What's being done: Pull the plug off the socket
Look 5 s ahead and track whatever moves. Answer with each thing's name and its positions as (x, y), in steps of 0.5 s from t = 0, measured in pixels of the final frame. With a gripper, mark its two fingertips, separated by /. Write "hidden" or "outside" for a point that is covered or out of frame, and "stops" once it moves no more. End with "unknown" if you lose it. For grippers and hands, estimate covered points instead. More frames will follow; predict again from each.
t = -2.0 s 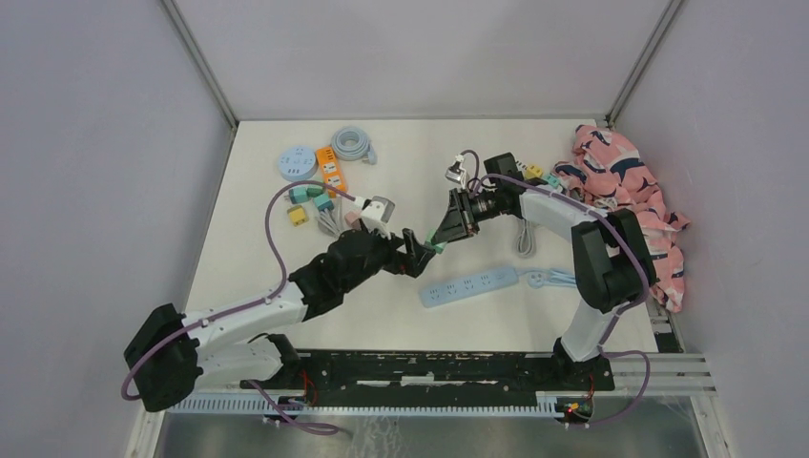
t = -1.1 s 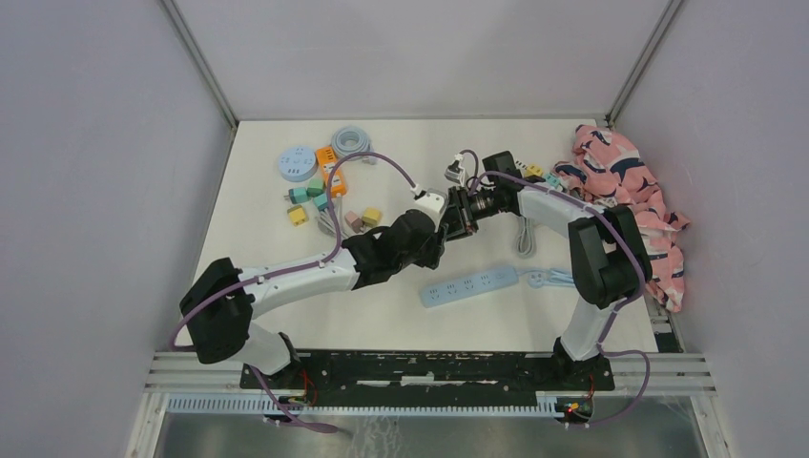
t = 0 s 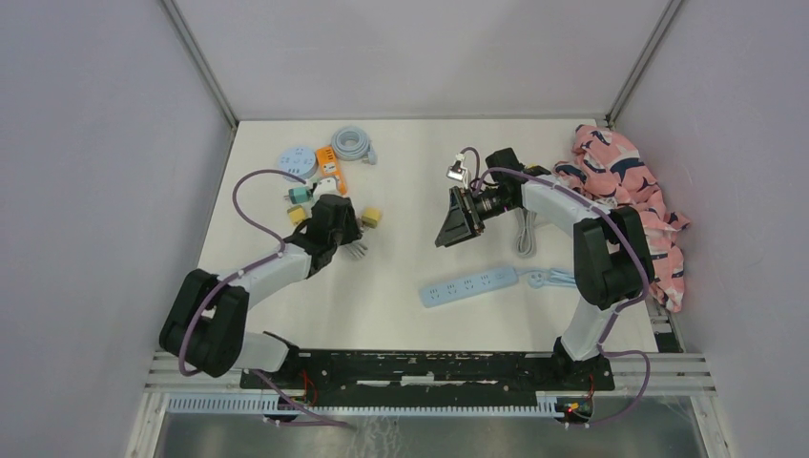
light blue power strip: (469, 287) (469, 287) (469, 287) (469, 287) (469, 287) (469, 287) (469, 287) (469, 287) (469, 287) (469, 287) (448, 267)
robot's left gripper: (341, 228)/(357, 224) (332, 214)/(346, 208) (323, 213)/(345, 199) (321, 213)/(347, 197) (345, 217)/(367, 207) (397, 240)/(414, 247) (399, 258)/(416, 281) (405, 265)/(421, 291) (441, 266)/(450, 301) (454, 281)/(460, 303) (440, 280)/(446, 297)
robot's right gripper: (436, 243)/(445, 244) (437, 242)/(446, 242) (438, 243)/(447, 243) (440, 242)/(448, 242) (443, 243)/(450, 238) (448, 241)/(454, 233) (457, 232)/(465, 225) (457, 232)/(465, 224) (459, 230)/(467, 223) stops

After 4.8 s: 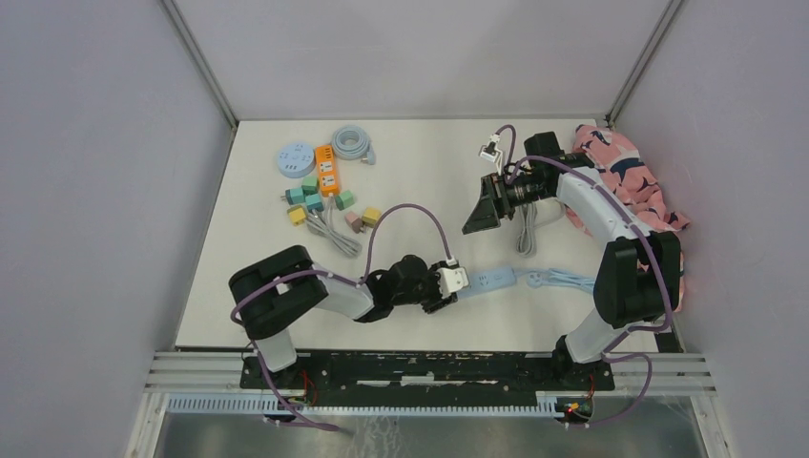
light blue power strip: (469, 287) (416, 236) hidden (398, 187) (393, 185) stops
white power strip: hidden hidden hidden hidden hidden (535, 177) (535, 177) (535, 177) (533, 177) (506, 201) (460, 253)
teal plug: hidden hidden hidden hidden hidden (545, 185) (545, 185) (545, 185) (544, 186) (522, 204) (481, 246)
yellow plug: hidden (533, 171) hidden hidden hidden (533, 171) (533, 171) (533, 171) (532, 172) (507, 195) (463, 249)
robot's left gripper: (451, 281)/(456, 298) (397, 244)/(411, 254) (394, 204)/(410, 207) (389, 190)/(405, 189) (374, 193)/(406, 190) (399, 134)/(431, 144) (363, 168)/(397, 185) (362, 163)/(395, 181) stops
robot's right gripper: (463, 229)/(471, 222) (469, 226)/(476, 219) (472, 222)/(480, 216) (475, 220)/(483, 214) (482, 216)/(494, 204) (496, 182)/(518, 157) (527, 177)/(556, 162) (542, 187)/(566, 175) (541, 183)/(555, 176) (530, 197)/(535, 193) (485, 253)/(481, 245)

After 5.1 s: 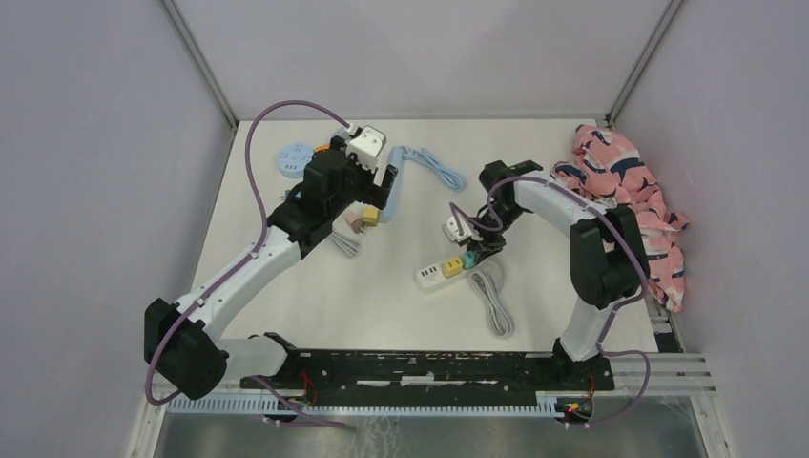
white power strip: (447, 269) (431, 286) stops
teal plug: (469, 259) (451, 272) (444, 277) (444, 277) (444, 276) (442, 273) stops
yellow plug: (451, 267) (435, 283) (429, 290) (429, 290) (429, 289) stops
robot's left gripper: (357, 161)/(391, 179) (352, 162)/(387, 180) (353, 162)/(387, 181) (376, 174)/(407, 189) (396, 258)/(415, 275) (396, 269)/(413, 293) (399, 271)/(418, 298) (396, 261)/(418, 288) (400, 262)/(421, 289) (406, 271)/(423, 296) (422, 272)/(436, 288)
robot's right gripper: (474, 262)/(469, 254) (453, 286)/(436, 267) (467, 279)/(450, 247) (474, 307)/(463, 289) (470, 329)/(465, 324) (491, 302)/(486, 296) (490, 287)/(486, 279) (469, 282)/(460, 265) (457, 278)/(445, 254) (454, 277)/(443, 252) (451, 275)/(442, 250)

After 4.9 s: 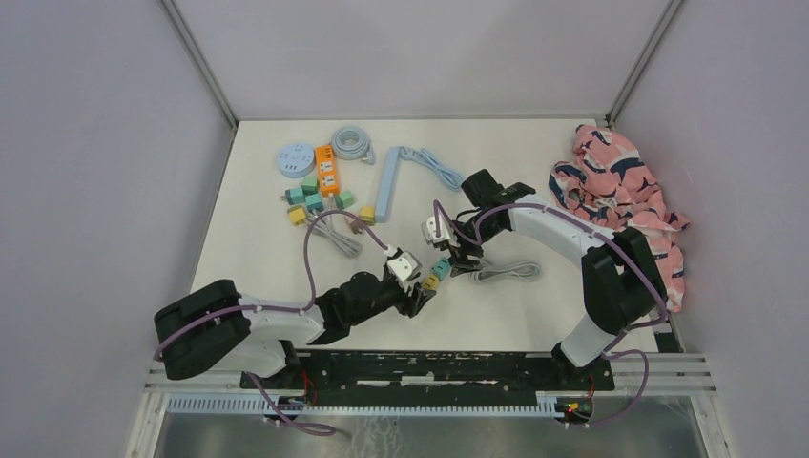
robot's left gripper: (421, 273)/(436, 290) (432, 276)/(439, 285) stops
robot's right gripper: (451, 275)/(442, 250) (452, 274)/(443, 249) (459, 285)/(445, 262) (451, 282)/(445, 271) stops

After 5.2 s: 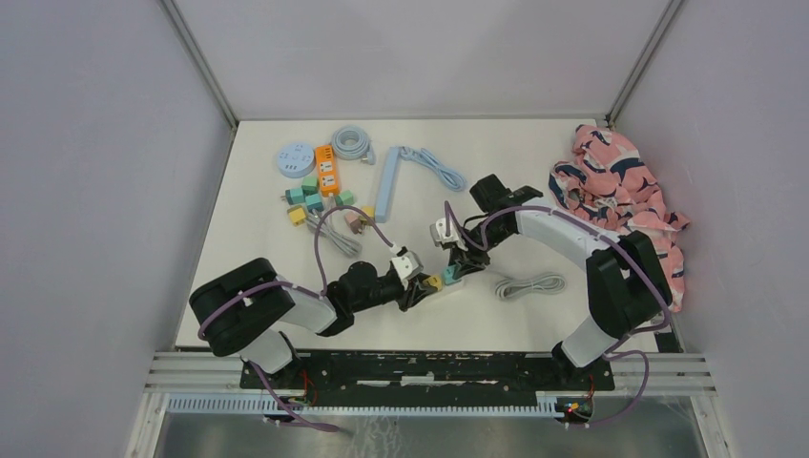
teal plug: (451, 273) (449, 278) (454, 256) (450, 238) (441, 229) (440, 229) (440, 229) hidden hidden hidden hidden
robot's left gripper: (433, 280)/(437, 288) (432, 279)/(436, 287) (428, 275)/(438, 291) (407, 249)/(429, 269) (402, 246)/(426, 256) (405, 245)/(431, 251) (418, 244)/(450, 252) (430, 236)/(459, 244) (432, 227)/(449, 232) (421, 233)/(438, 238) (359, 225)/(376, 224)
robot's right gripper: (453, 275)/(450, 267) (446, 282)/(443, 274) (453, 262)/(451, 253) (449, 231)/(450, 227) (443, 223)/(445, 222) stops

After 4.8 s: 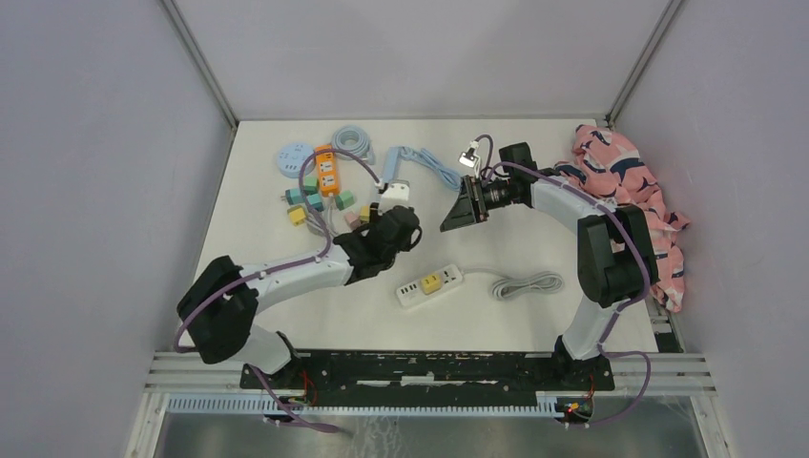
robot's left gripper: (385, 227)/(403, 229) (332, 218)/(347, 212) (326, 222)/(345, 212) (329, 218)/(357, 204) (367, 226)/(388, 223) (402, 248)/(416, 261) (385, 246)/(404, 264) (382, 251)/(401, 269) (381, 253)/(399, 272) (381, 256)/(399, 277) (388, 262)/(404, 287)
robot's right gripper: (441, 227)/(447, 226) (442, 229)/(448, 228) (442, 230)/(449, 228) (444, 232)/(450, 227) (452, 238)/(451, 219) (467, 268)/(452, 239) (470, 278)/(464, 247) (461, 281)/(457, 247) (455, 298)/(446, 264) (452, 305)/(441, 270) (440, 302)/(432, 268)

